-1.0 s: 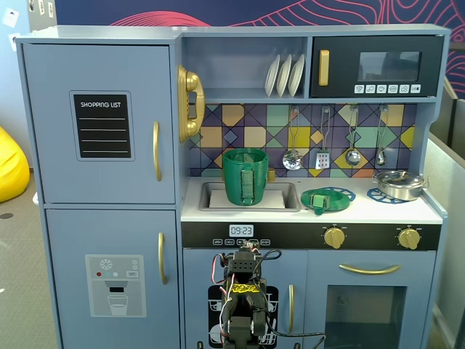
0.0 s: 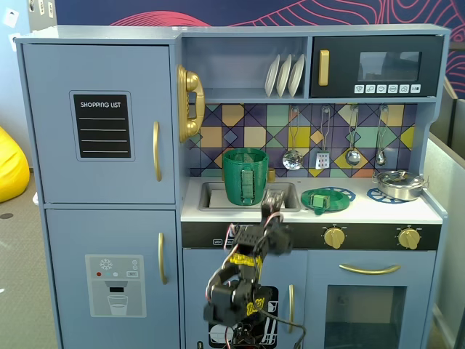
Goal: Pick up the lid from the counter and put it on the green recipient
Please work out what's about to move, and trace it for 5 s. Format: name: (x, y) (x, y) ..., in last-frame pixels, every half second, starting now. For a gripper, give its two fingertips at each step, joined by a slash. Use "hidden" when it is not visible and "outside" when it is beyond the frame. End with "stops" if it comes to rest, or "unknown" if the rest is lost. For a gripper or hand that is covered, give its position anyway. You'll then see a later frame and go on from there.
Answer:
green lid: (325, 201) (325, 201) (325, 201) (312, 187) (289, 164) (267, 140) (255, 144) (244, 148) (244, 154) stops
black robot gripper: (273, 232)/(283, 233) (297, 212)/(313, 214) (313, 201)/(328, 203) (305, 186)/(316, 187) (282, 162)/(293, 163) (259, 139)/(270, 140) (251, 143)/(262, 143) (242, 146)/(253, 146) (243, 152)/(254, 152) (240, 153)/(258, 153) (238, 152)/(256, 152)

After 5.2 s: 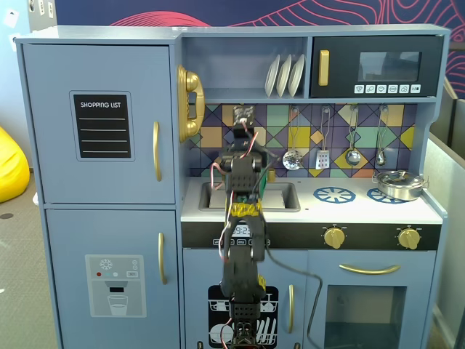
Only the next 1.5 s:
black robot gripper: (238, 152)/(255, 152) (240, 208)/(253, 208) (243, 265)/(251, 265) (244, 266)/(251, 266)

